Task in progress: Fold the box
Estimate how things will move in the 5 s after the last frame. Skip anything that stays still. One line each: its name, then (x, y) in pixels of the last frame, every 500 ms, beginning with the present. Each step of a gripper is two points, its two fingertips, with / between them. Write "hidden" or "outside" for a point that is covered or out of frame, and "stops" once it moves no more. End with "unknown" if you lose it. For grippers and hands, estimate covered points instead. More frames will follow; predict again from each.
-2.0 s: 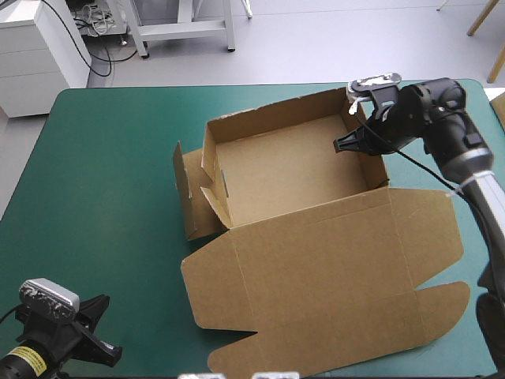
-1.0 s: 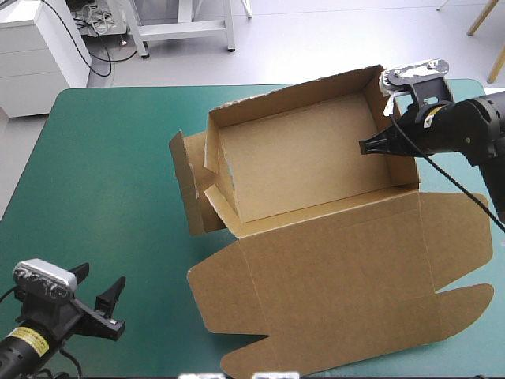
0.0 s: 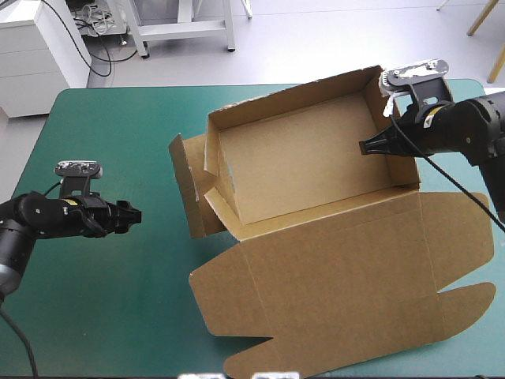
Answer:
brown cardboard box: (327, 230) (323, 227) (318, 234) (319, 241) (313, 241) (304, 240) (288, 243) (275, 251) (269, 260) (267, 261) (271, 259)
left gripper: (130, 207)/(129, 226) (180, 199)/(180, 206) (200, 192)/(200, 198) (210, 183)/(210, 188) (215, 177)/(210, 182) (219, 171)/(208, 177) (209, 173)/(196, 178) (201, 178)/(190, 181) (203, 181)/(192, 183) (204, 183)/(193, 185) (213, 188)/(192, 185)
right gripper: (391, 149)/(402, 148) (389, 147)/(400, 146) (378, 151)/(388, 149) (369, 153)/(379, 152) (360, 154)/(369, 153) (349, 155)/(359, 153) (335, 158)/(344, 157) (324, 167)/(333, 165) (320, 178)/(328, 177) (318, 182)/(327, 181) (306, 170)/(328, 165)

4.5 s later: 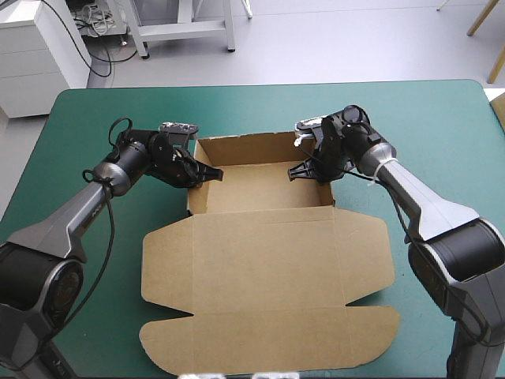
brown cardboard box: (267, 261) (271, 259) (271, 259) (271, 259) (271, 259) (283, 258) (359, 234) (419, 227) (440, 230) stops
left gripper: (204, 183)/(193, 185) (213, 187)/(192, 184) (202, 141)/(187, 147) (152, 137)/(141, 150) (135, 248)/(135, 254) (128, 289)/(132, 292) stops
right gripper: (318, 182)/(327, 181) (306, 169)/(328, 165) (313, 144)/(328, 145) (315, 146)/(329, 147) (314, 164)/(326, 162) (320, 168)/(330, 166) (414, 163)/(423, 163) outside outside outside (470, 142)/(503, 145)

